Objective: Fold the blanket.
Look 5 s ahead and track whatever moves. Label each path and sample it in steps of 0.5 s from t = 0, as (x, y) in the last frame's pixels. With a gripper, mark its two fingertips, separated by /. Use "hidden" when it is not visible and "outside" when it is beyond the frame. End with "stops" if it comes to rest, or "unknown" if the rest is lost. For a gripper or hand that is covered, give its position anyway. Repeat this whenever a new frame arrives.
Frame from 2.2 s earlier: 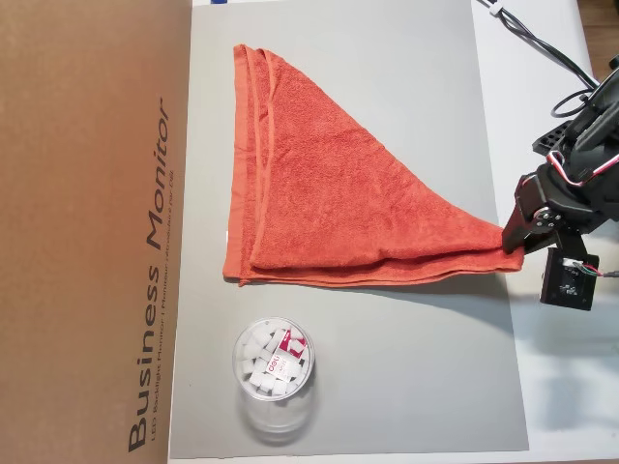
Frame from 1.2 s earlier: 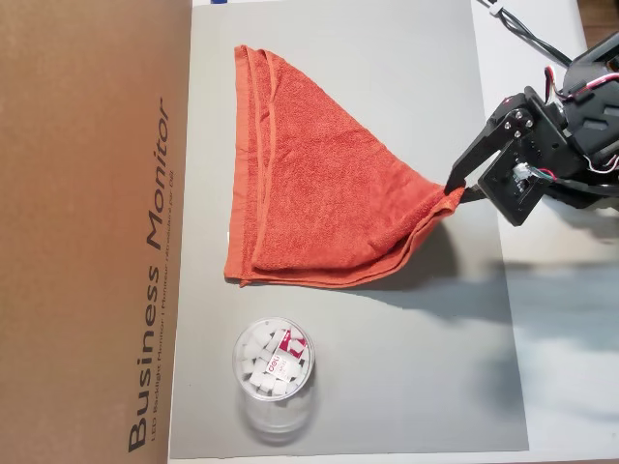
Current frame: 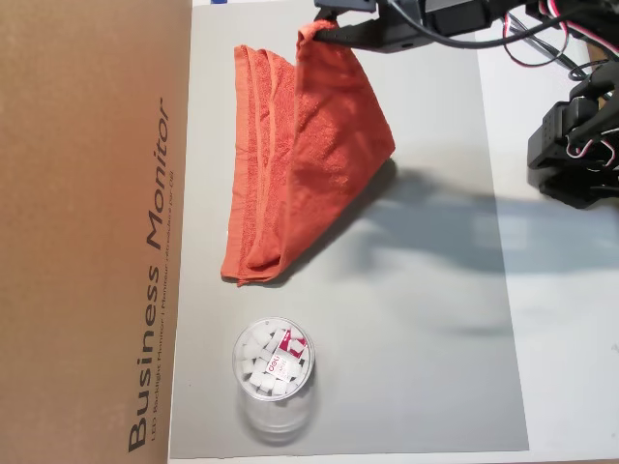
orange-red towel: (303, 152) (294, 130) (287, 123) stops
gripper: (311, 29)/(311, 29) outside outside outside (244, 1)/(244, 1) (241, 7)/(241, 5) (240, 7)/outside outside (213, 15)/(214, 12) (225, 32)/(225, 29) (284, 49)/(284, 46)

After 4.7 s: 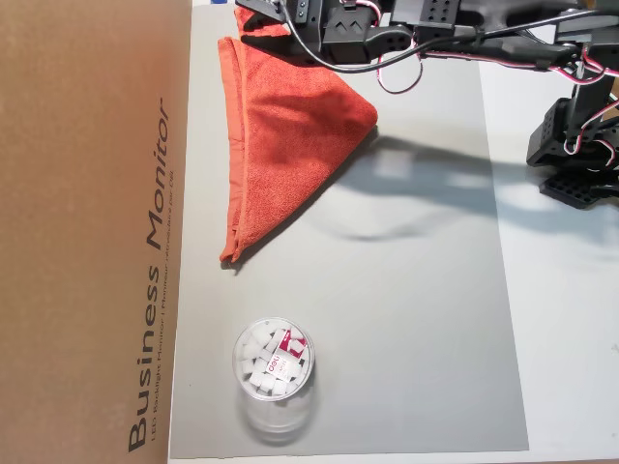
gripper: (241, 34)/(242, 31) (308, 54)/(308, 51) (364, 92)/(364, 90) (406, 116)/(406, 114) (426, 145)/(426, 143) (432, 157)/(432, 155) (432, 163)/(432, 160) (445, 170)/(445, 168) (455, 175)/(455, 173) stops

